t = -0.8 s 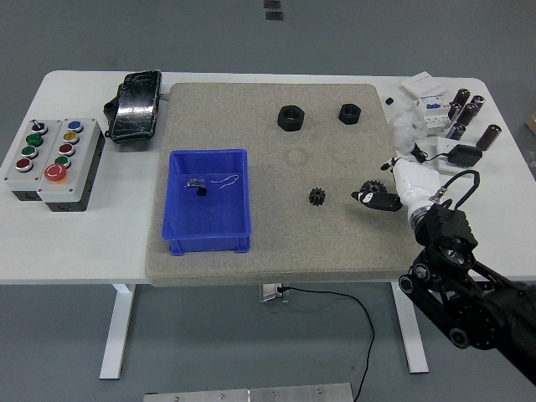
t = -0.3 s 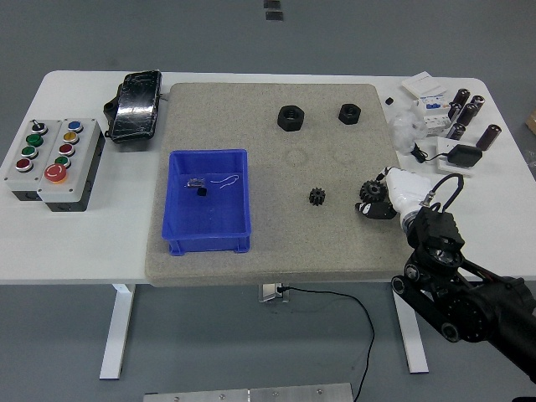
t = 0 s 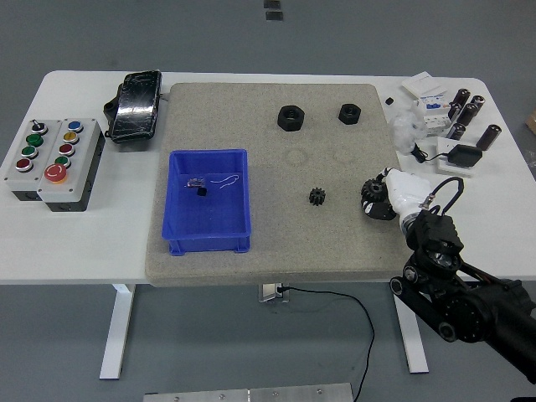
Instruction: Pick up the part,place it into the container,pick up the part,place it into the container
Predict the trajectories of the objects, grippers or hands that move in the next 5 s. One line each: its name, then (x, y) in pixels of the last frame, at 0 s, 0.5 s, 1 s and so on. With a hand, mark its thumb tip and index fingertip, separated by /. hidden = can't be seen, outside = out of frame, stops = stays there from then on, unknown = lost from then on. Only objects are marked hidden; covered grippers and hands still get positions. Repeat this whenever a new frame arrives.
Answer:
large black gear: (374, 191) (364, 181) (282, 166) (238, 186) (224, 201) (217, 211) stops
white and black robot hand: (363, 200)/(378, 179) (354, 192)/(367, 168) (274, 180)/(282, 151) (234, 201)/(236, 169) (230, 209)/(231, 172) (235, 201)/(239, 159) (311, 193)/(322, 162) (309, 206)/(319, 180) (309, 206)/(316, 187) (312, 205)/(316, 189) (310, 198)/(313, 182)

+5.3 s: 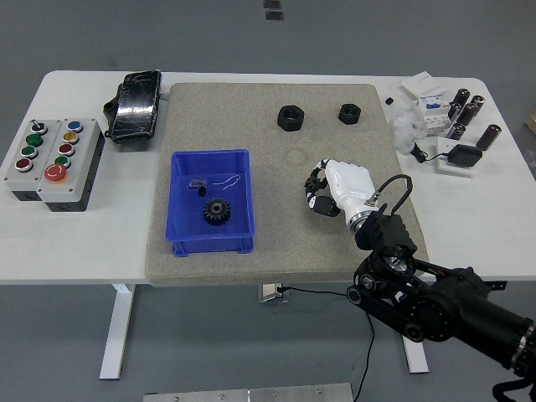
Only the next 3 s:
small black gear: (313, 185) (229, 169) (214, 199) (198, 233) stops
white and black robot hand: (307, 192)/(312, 177) (227, 178)/(228, 160) (213, 210)/(213, 188) (215, 210)/(218, 168) (303, 132)/(320, 101) (433, 127)/(444, 118) (477, 136)/(482, 110)

